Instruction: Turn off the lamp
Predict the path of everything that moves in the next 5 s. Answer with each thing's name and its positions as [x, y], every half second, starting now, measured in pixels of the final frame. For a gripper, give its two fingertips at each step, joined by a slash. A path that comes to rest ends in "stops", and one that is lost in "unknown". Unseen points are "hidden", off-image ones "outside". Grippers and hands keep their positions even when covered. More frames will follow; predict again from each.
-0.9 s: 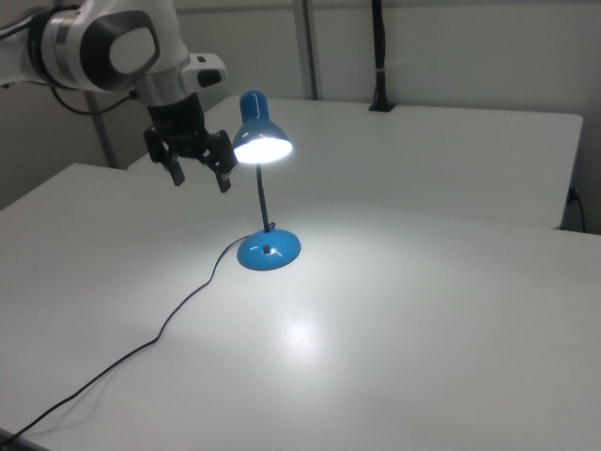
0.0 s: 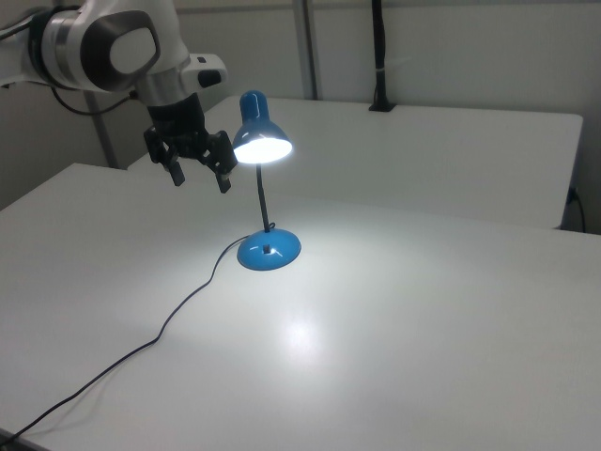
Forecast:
gripper: [226, 190]/[184, 184] [229, 196]/[180, 199] [228, 227]/[201, 230] [234, 241]/[234, 242] [252, 253]/[251, 253] [262, 251]/[261, 251] [265, 251]/[264, 251] [268, 251]/[268, 251] [270, 250]/[269, 250] [270, 251]/[269, 251] [266, 259]/[265, 259]

